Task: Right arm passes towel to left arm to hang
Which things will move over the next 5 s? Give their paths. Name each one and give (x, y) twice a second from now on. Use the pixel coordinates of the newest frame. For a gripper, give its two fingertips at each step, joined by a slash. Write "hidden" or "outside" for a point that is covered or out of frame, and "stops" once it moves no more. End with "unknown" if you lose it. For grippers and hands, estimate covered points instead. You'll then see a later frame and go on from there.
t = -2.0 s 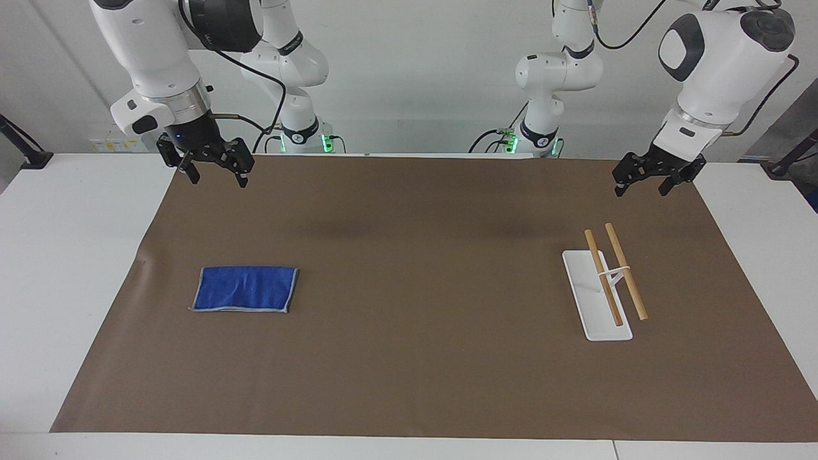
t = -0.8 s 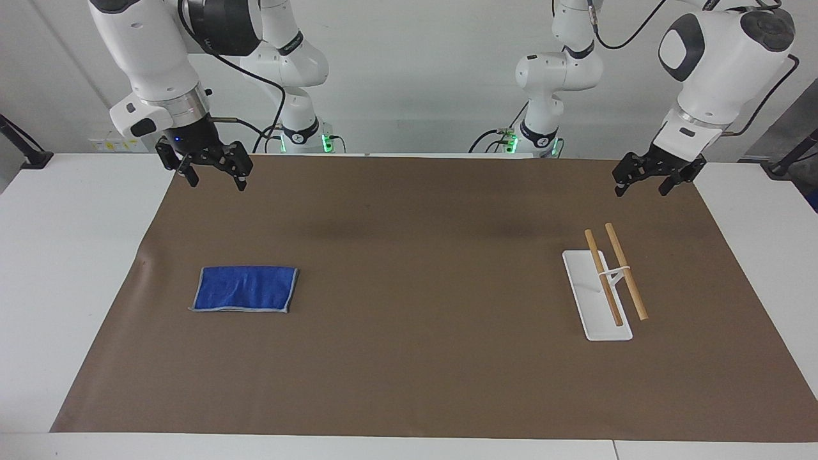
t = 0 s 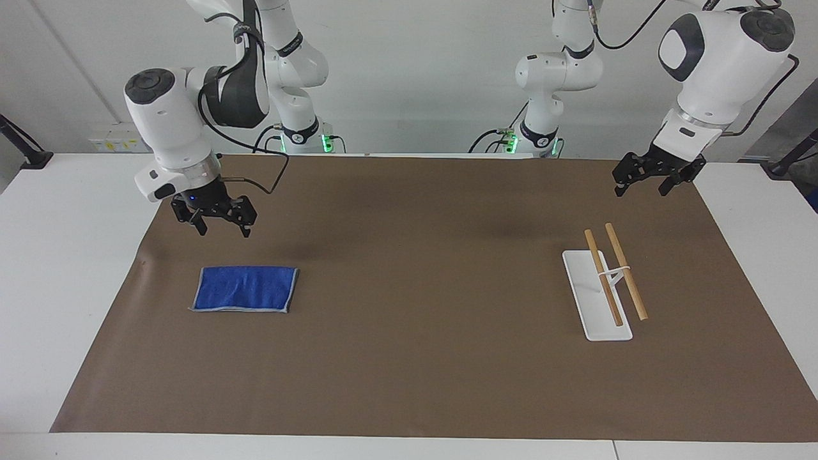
blue towel: (245, 289) (245, 289) (245, 289) (245, 289) (245, 289) (247, 293) (256, 295) (285, 290) (331, 277) (370, 262) (412, 245)
robot's left gripper: (620, 193)/(661, 192) (620, 193)/(661, 192) (618, 193)/(659, 193) (625, 194)/(665, 192) (624, 194)/(664, 192) (622, 194)/(663, 193) (628, 194)/(668, 192) (629, 194)/(669, 192) (630, 191)/(671, 189) (633, 191)/(673, 188) (606, 190)/(638, 188)
robot's right gripper: (205, 233)/(246, 235) (210, 271)/(248, 273) (220, 287)/(256, 288) (222, 291)/(256, 292) (224, 291)/(257, 291) (237, 294)/(245, 294) (239, 293)/(244, 293) (274, 279)/(279, 279) (321, 267)/(325, 268) (362, 254)/(367, 254) (408, 237)/(411, 238)

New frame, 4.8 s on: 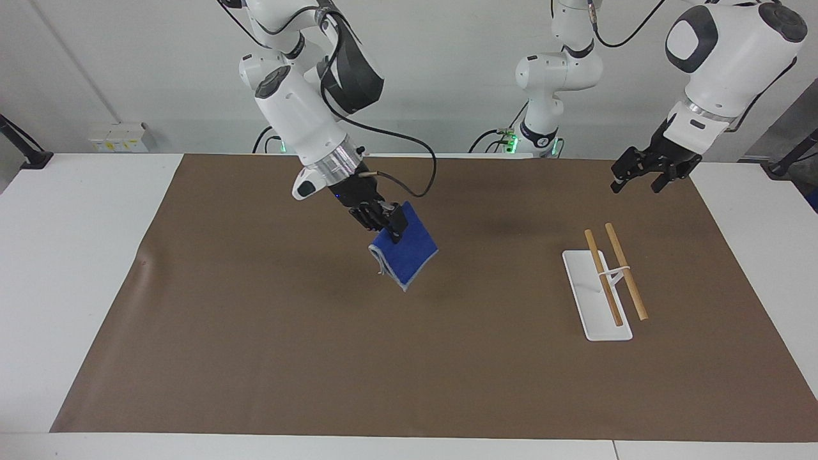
blue towel: (404, 248) (428, 241) (443, 234) (452, 229) (455, 227) (454, 227) (454, 226) (460, 228) (496, 247) (526, 260) (571, 267)
robot's left gripper: (618, 190)/(656, 189) (578, 203)/(595, 196) (524, 228)/(520, 214) (488, 249)/(483, 231) (486, 248)/(479, 230) (477, 246)/(473, 235) (473, 241)/(473, 241) (476, 242)/(476, 242) (494, 249)/(494, 249) (542, 264)/(542, 263) (601, 273)/(601, 273)
robot's right gripper: (394, 242)/(398, 243) (424, 233)/(427, 234) (436, 227)/(439, 229) (447, 221)/(450, 222) (447, 221)/(450, 222) (447, 221)/(450, 222) (447, 221)/(450, 222) (440, 220)/(451, 224) (384, 214)/(408, 224) (307, 211)/(340, 221) (260, 201)/(299, 209)

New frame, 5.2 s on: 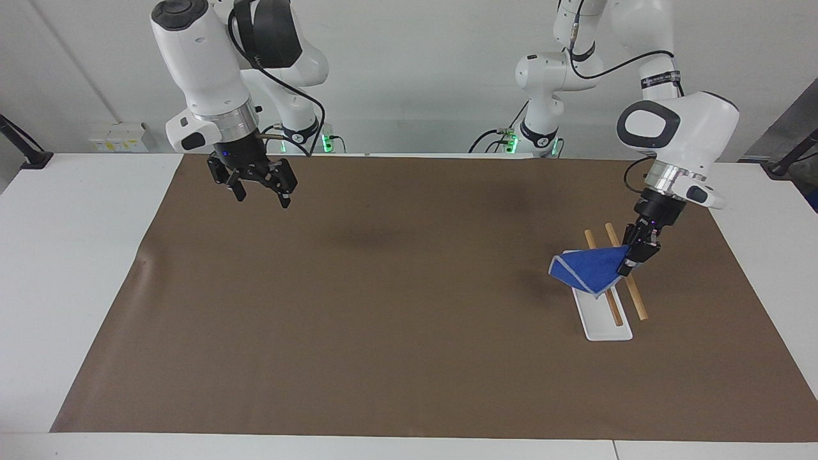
blue towel: (591, 270) (620, 272) (636, 273) (648, 275) (646, 279) (643, 284) (628, 288) (622, 291) (618, 291) (612, 296) (612, 296)
robot's left gripper: (626, 274)/(626, 274) (673, 275)/(672, 275) (687, 274)/(687, 274) (697, 273)/(696, 272) (695, 272)/(695, 271) (692, 271)/(691, 270) (675, 275)/(674, 275) (667, 276)/(666, 276) (656, 274)/(655, 274) (661, 277)/(649, 268) (670, 276)/(654, 263)
robot's right gripper: (243, 198)/(284, 204) (222, 184)/(265, 189) (215, 174)/(259, 178) (215, 172)/(258, 177) (209, 167)/(253, 172) stops

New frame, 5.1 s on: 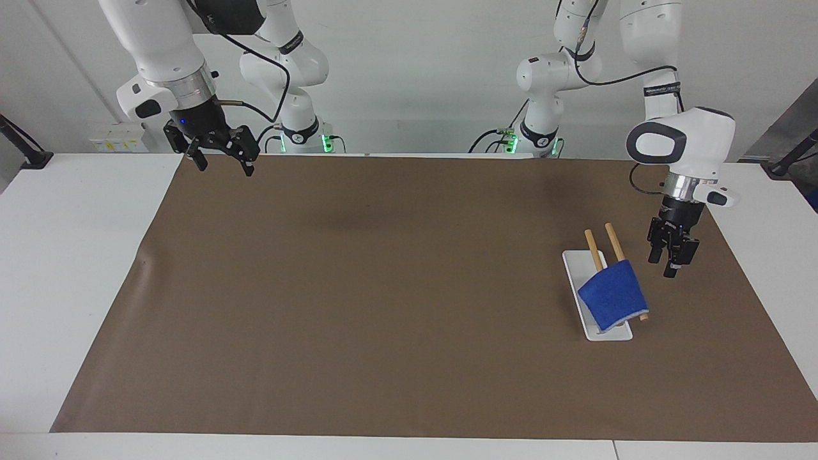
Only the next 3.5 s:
robot's left gripper: (670, 276)/(655, 263) (683, 270)/(672, 255) (707, 236)/(707, 219) (660, 211)/(678, 195) (643, 199)/(672, 191) (626, 196)/(664, 191) stops

